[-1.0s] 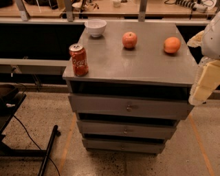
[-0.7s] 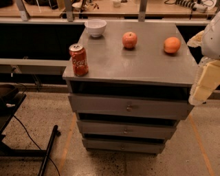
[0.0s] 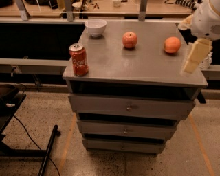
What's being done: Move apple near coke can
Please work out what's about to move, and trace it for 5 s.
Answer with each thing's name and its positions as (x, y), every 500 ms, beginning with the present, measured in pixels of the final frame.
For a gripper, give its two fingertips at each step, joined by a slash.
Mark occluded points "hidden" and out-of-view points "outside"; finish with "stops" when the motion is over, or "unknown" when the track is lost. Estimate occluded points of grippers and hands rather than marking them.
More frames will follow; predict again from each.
red apple: (130, 40) (130, 40) (130, 40) (130, 40) (130, 40) (130, 40) (130, 40) (129, 40) (129, 41) (127, 39) (121, 36)
robot gripper with yellow fingers: (185, 74)/(179, 27) (159, 62)/(157, 25) (147, 54)/(148, 19) (141, 47)/(146, 14) (136, 47)/(143, 15) (130, 45)/(141, 19) (125, 47)/(137, 23) (123, 50)/(133, 29) (122, 49)/(129, 36) (121, 47)/(125, 36) (117, 46)/(120, 33)

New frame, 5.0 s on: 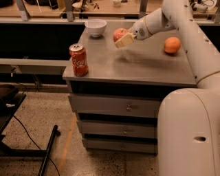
red apple: (121, 36) (113, 46) (110, 51) (111, 53) (110, 56) (108, 56) (105, 58) (102, 61) (101, 63) (102, 63) (103, 63)
robot gripper with yellow fingers: (117, 46)/(120, 33) (109, 56)/(112, 43) (107, 61)/(110, 48) (108, 63)/(110, 50) (106, 66)/(109, 52) (105, 67)/(107, 52) (102, 69)/(104, 54) (99, 71)/(101, 57) (98, 73)/(100, 59) (99, 74)/(101, 56) (109, 66)/(111, 42)

